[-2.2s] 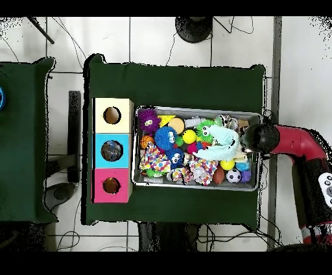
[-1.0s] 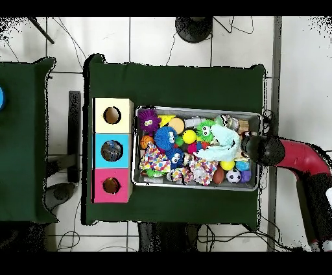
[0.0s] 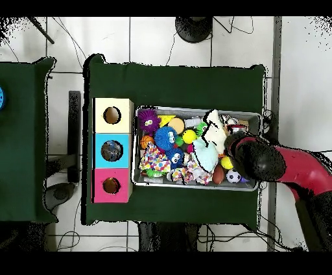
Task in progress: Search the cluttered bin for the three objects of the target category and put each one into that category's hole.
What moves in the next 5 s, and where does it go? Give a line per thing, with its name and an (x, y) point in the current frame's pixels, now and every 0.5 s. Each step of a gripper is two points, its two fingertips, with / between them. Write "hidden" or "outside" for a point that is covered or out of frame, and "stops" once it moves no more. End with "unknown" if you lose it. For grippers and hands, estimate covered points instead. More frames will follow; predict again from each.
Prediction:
cream cloth: (215, 131) (189, 127) (167, 125) (165, 115) (169, 114) (175, 119) (174, 125) (176, 132) (180, 130) stops
light blue cloth: (204, 154) (188, 153) (182, 152) (182, 148) (184, 147) (187, 149) (187, 152) stops
tan wooden block: hidden hidden hidden (178, 108) (182, 112) (185, 119) (182, 127) (183, 139) (191, 137) (193, 136) (193, 136)
gripper: (225, 132)/(225, 132) (199, 130)/(199, 129) (177, 124)/(177, 123) (175, 110)/(175, 110) (179, 115)/(179, 115) (186, 119)/(186, 119) (183, 126)/(183, 125) (183, 142)/(184, 137) (187, 152)/(188, 143) (192, 143)/(194, 134) (189, 141)/(192, 132)

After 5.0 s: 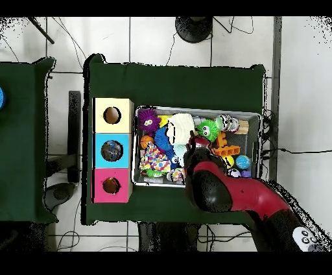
gripper: (190, 142)/(193, 132) (188, 140)/(190, 130) (195, 145)/(198, 135) (205, 142)/(207, 132) (208, 139)/(210, 130) (208, 140)/(209, 131) (202, 135)/(203, 126) (198, 137)/(197, 128) (197, 141)/(195, 132) (196, 142)/(194, 134) (191, 143)/(191, 143)

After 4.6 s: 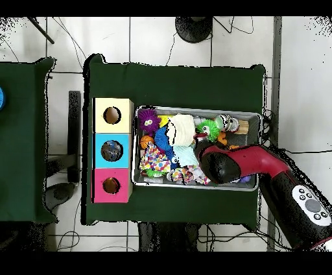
light blue cloth: (187, 156) (185, 160) (185, 162) (187, 160) stops
gripper: (194, 140)/(194, 138) (189, 146)/(189, 146) (189, 152)/(189, 152) (180, 149)/(180, 149) (162, 148)/(162, 148) (161, 144)/(161, 144) (175, 136)/(175, 136) (193, 133)/(193, 133) (198, 135)/(197, 124) (197, 138)/(196, 128) (203, 138)/(203, 128)

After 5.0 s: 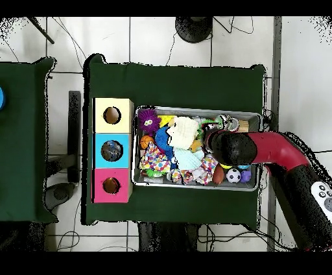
gripper: (203, 138)/(203, 128) (206, 142)/(206, 132) (203, 147)/(203, 137) (204, 152)/(204, 142) (206, 155)/(206, 145) (202, 159)/(202, 149) (197, 157)/(197, 148) (196, 154)/(196, 144) (198, 148)/(199, 138) (200, 143)/(201, 132) (202, 138)/(203, 127)

